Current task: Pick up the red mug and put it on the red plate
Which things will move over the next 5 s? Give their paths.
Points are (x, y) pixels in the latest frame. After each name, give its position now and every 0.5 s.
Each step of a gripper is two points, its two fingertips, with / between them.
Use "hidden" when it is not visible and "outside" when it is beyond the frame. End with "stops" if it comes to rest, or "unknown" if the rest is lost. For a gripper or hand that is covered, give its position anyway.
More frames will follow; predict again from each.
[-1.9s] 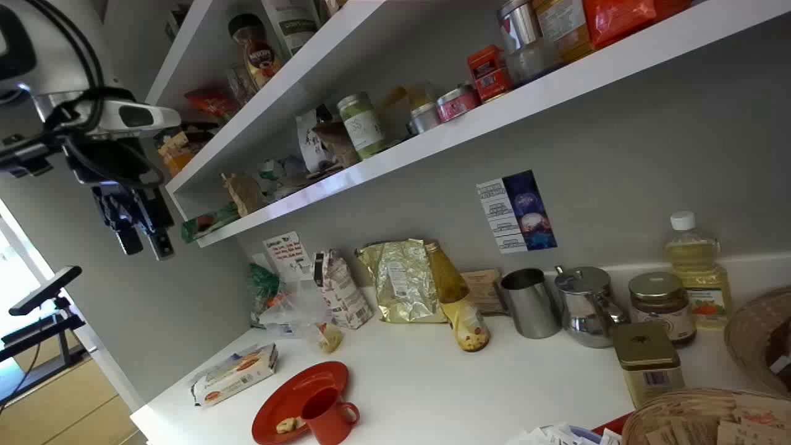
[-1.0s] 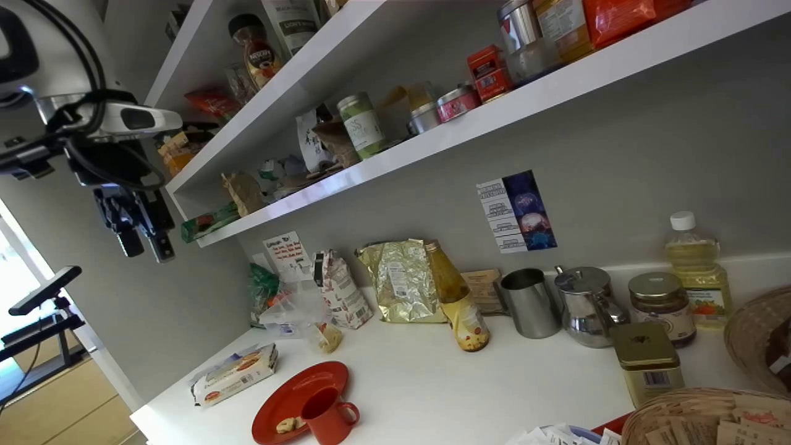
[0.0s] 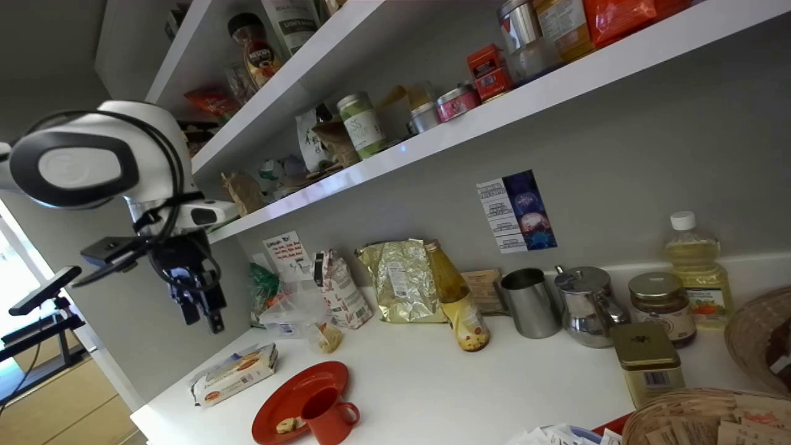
gripper: (217, 332)/(194, 321) (251, 361)/(237, 347) (252, 363)/(240, 348) (270, 339)/(259, 325) (291, 379)/(281, 361) (295, 415)/(288, 394) (304, 416)/(302, 395) (314, 421)/(313, 399) (327, 423)/(326, 401) (329, 433)/(328, 410) (329, 439)/(328, 427)

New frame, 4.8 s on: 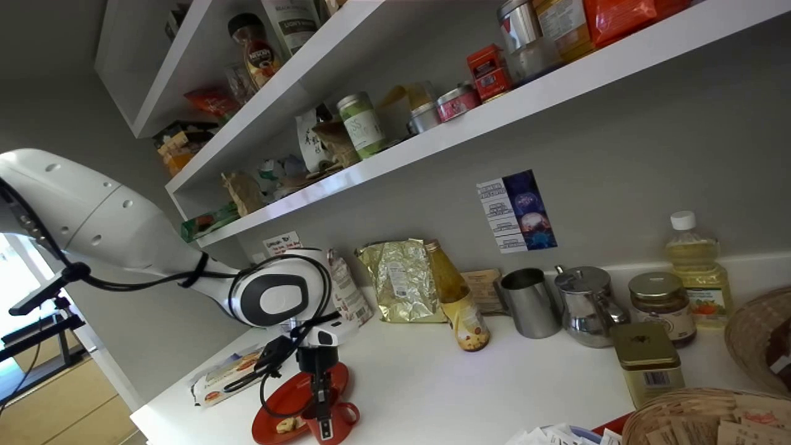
red mug: (329, 417) (329, 416) (330, 415) (323, 379) (307, 369) (285, 372) (264, 375) (269, 379) (279, 384) (290, 387) (291, 388)
gripper: (329, 439)/(328, 422) (329, 435)/(328, 432) (329, 429)/(329, 427) (328, 394)/(328, 392) (302, 358)/(302, 357) (268, 352)/(268, 352) (263, 376)/(263, 375) (269, 389)/(269, 389) (283, 387)/(283, 387) (294, 392)/(294, 391) (296, 392)/(296, 391)

